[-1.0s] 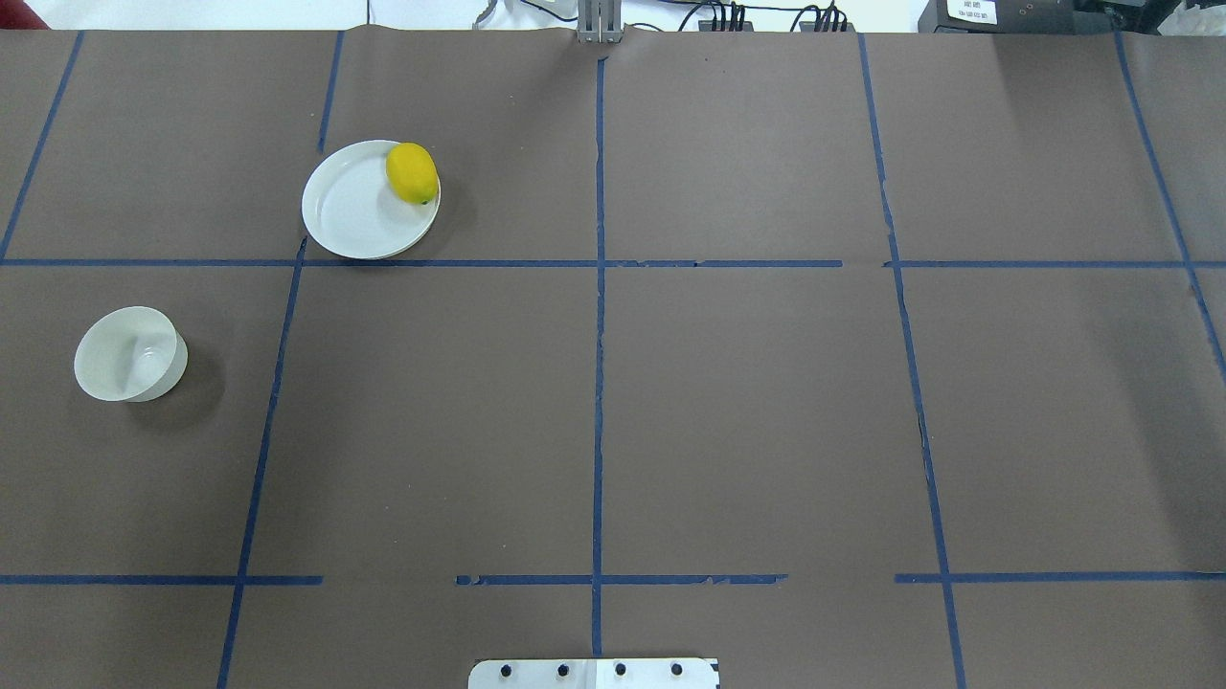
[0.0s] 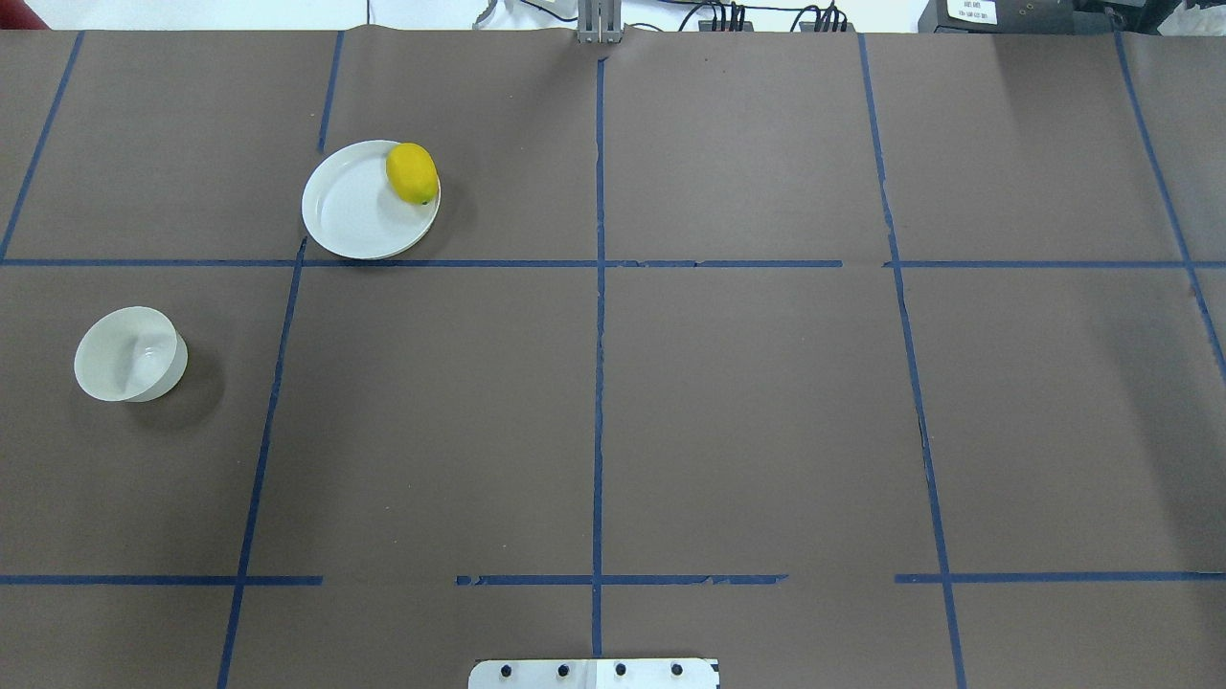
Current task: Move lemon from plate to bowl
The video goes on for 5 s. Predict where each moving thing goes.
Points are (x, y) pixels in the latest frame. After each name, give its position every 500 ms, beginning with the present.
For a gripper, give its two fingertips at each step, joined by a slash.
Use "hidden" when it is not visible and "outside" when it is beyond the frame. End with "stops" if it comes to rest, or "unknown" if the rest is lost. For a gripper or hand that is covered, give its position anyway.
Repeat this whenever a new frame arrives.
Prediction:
yellow lemon: (412, 172) (412, 172) (412, 172) (412, 172) (412, 172) (412, 172) (412, 172) (408, 158) (325, 198) (205, 269) (115, 326)
black robot gripper: outside outside (182, 230)/(255, 226) (317, 191)/(391, 172) (349, 180)/(421, 163) (378, 172)/(448, 156) (382, 183)/(442, 169) (382, 168)/(437, 158) (299, 205)/(354, 198) (177, 271)/(233, 267) (86, 326)/(146, 325)

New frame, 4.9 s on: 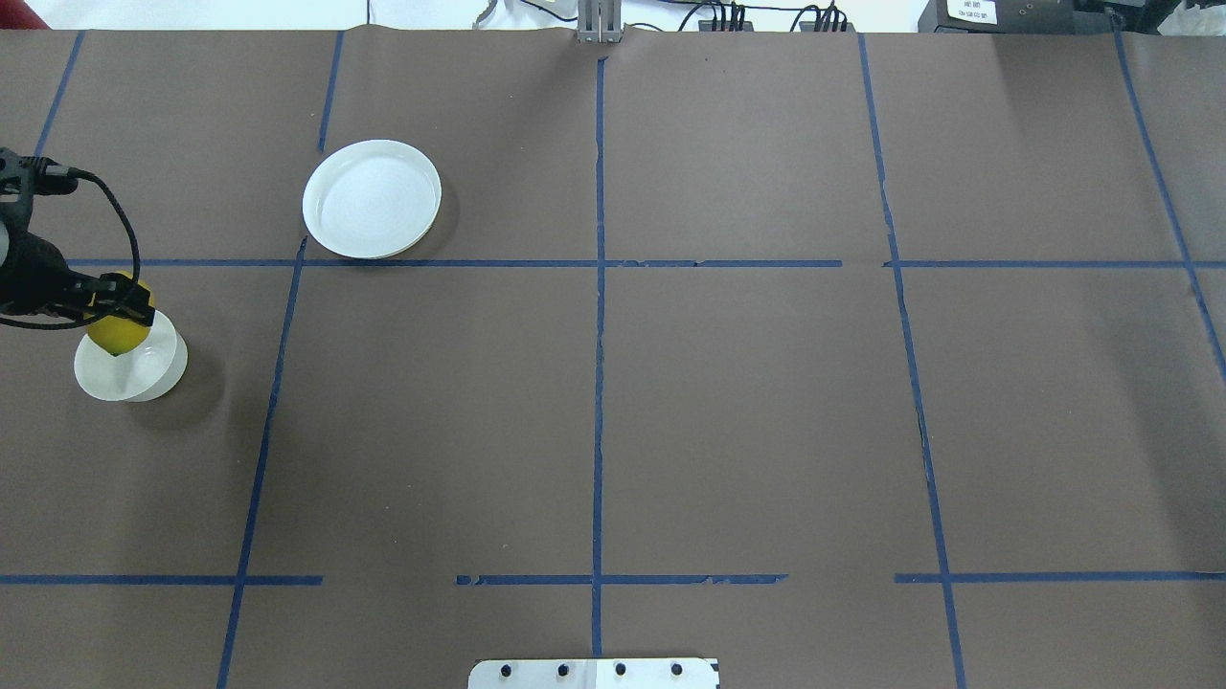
yellow lemon: (119, 322) (103, 341) (110, 352) (136, 350) stops
black robot gripper: (90, 322)/(149, 320) (74, 343)/(134, 344) (79, 353)/(138, 354) (82, 356)/(143, 358) (51, 349)/(122, 353) (33, 344)/(109, 350) outside outside outside outside outside

